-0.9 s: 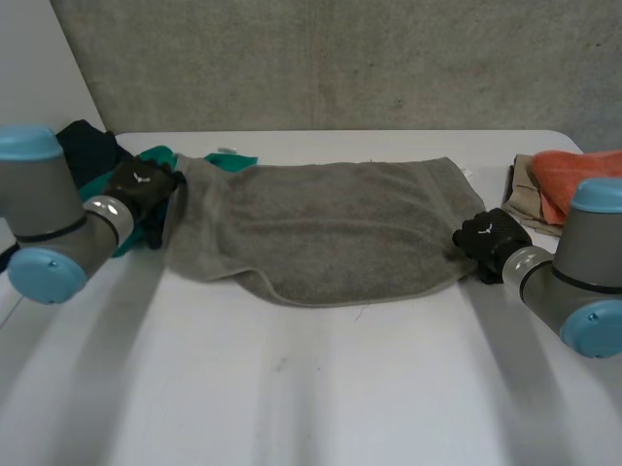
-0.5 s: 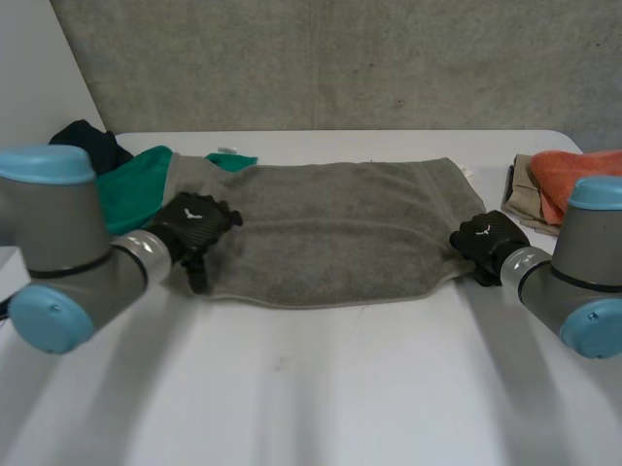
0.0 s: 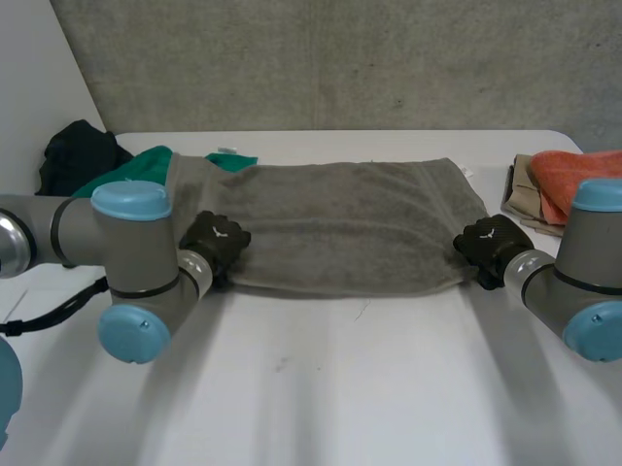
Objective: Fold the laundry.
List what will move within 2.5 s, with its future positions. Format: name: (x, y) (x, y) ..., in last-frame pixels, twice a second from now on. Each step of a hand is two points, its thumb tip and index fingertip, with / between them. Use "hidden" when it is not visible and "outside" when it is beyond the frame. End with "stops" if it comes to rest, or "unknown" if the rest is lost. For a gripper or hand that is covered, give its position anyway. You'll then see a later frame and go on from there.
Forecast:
left robot hand: (224, 284)/(240, 255) (175, 270)/(190, 246) (165, 256)/(180, 230) (160, 248)/(175, 221) (158, 244)/(174, 218) (157, 242)/(173, 216)
right robot hand: (482, 282)/(465, 258) (488, 284)/(473, 263) (493, 296)/(480, 255) (487, 287)/(476, 247) (475, 265)/(466, 238) (467, 251)/(461, 233)

